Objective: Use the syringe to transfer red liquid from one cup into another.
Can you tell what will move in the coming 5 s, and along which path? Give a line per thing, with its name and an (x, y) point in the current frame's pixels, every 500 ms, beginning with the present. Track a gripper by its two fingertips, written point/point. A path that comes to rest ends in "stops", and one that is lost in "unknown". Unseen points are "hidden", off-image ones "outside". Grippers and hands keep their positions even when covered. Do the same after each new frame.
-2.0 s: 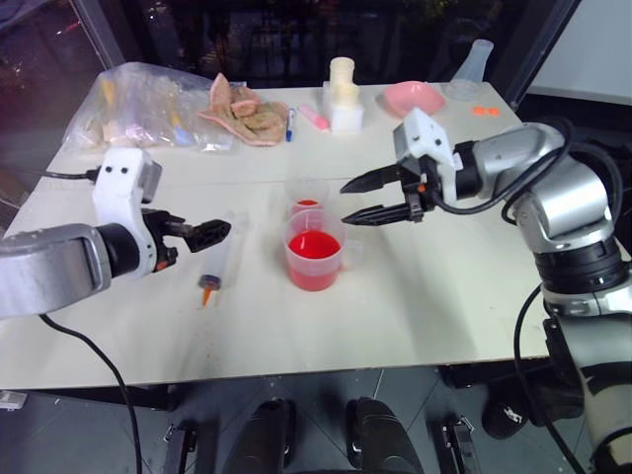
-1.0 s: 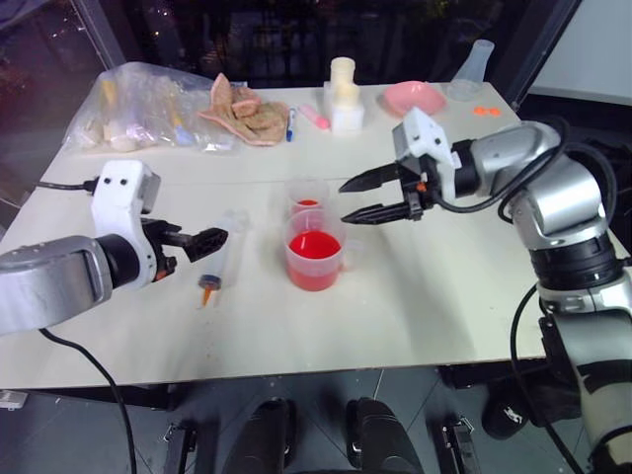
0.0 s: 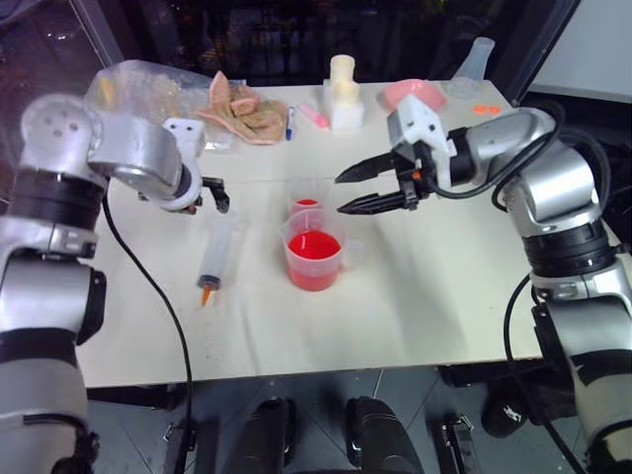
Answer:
clear syringe with orange tip: (217, 252) (216, 252) (214, 252) (206, 251) (223, 128) (321, 61) (335, 139) (331, 172) (328, 192) (324, 198) (324, 201)
left gripper: (226, 211)/(168, 201) (230, 228)/(178, 221) (232, 247)/(186, 243) (219, 250)/(195, 250) (236, 130)/(213, 118) (340, 63)/(314, 59) (348, 157)/(325, 138) (343, 191)/(322, 170) (339, 207)/(319, 187) (336, 212)/(316, 193) (336, 216)/(316, 196)
right gripper: (337, 210)/(335, 181) (338, 211)/(337, 182) (342, 212)/(341, 183) (345, 211)/(344, 183) (348, 199)/(350, 170) (369, 142)/(377, 122) (374, 113)/(382, 101) (360, 127)/(368, 116) (341, 159)/(347, 145) (324, 169)/(331, 157) (317, 173)/(331, 161)

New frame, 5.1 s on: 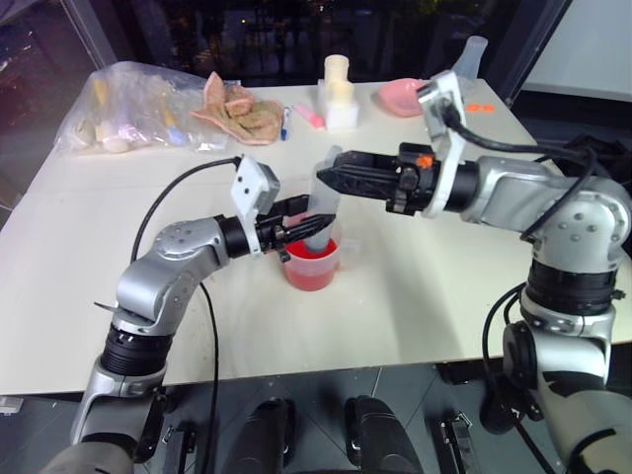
clear syringe with orange tip: (324, 201) (322, 210) (319, 211) (317, 208) (318, 206) (311, 195) (307, 174) (303, 135) (295, 107) (301, 125) (305, 132)
left gripper: (336, 216)/(316, 197) (335, 224)/(315, 203) (331, 228)/(312, 208) (328, 229)/(309, 208) (329, 231)/(309, 209) (324, 219)/(303, 201) (322, 198)/(299, 182) (320, 162)/(294, 147) (311, 131)/(286, 117) (316, 147)/(293, 133) (319, 152)/(297, 138)
right gripper: (316, 174)/(331, 161) (310, 171)/(321, 165) (307, 174)/(318, 168) (305, 166)/(317, 160) (306, 163)/(318, 156) (312, 155)/(324, 144) (340, 154)/(350, 140) (366, 151)/(376, 137) (351, 146)/(361, 132) (312, 99)/(325, 94) (298, 101)/(316, 94)

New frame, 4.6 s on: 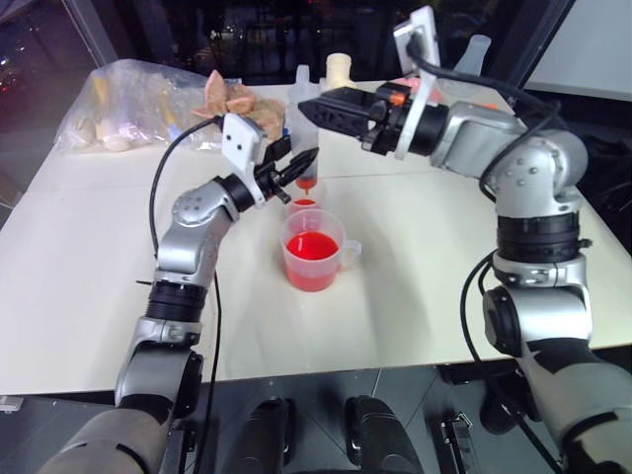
clear syringe with orange tip: (303, 128) (305, 133) (306, 137) (305, 143) (301, 147) (294, 150) (295, 151) (296, 151) (294, 144) (283, 116) (259, 151)
left gripper: (319, 148)/(296, 135) (320, 153)/(297, 140) (320, 157)/(297, 143) (321, 160)/(298, 146) (318, 162)/(295, 149) (309, 165)/(286, 152) (310, 163)/(286, 149) (311, 161)/(287, 147) (308, 157)/(285, 143) (298, 130)/(273, 118) (275, 160)/(250, 149)
right gripper: (297, 106)/(314, 99) (298, 99)/(316, 92) (295, 95)/(315, 87) (283, 103)/(299, 95) (274, 107)/(287, 100) (267, 107)/(280, 100) (269, 108)/(282, 101) (272, 110)/(284, 103) (283, 112)/(300, 104) (328, 99)/(346, 92) (344, 142)/(356, 125)

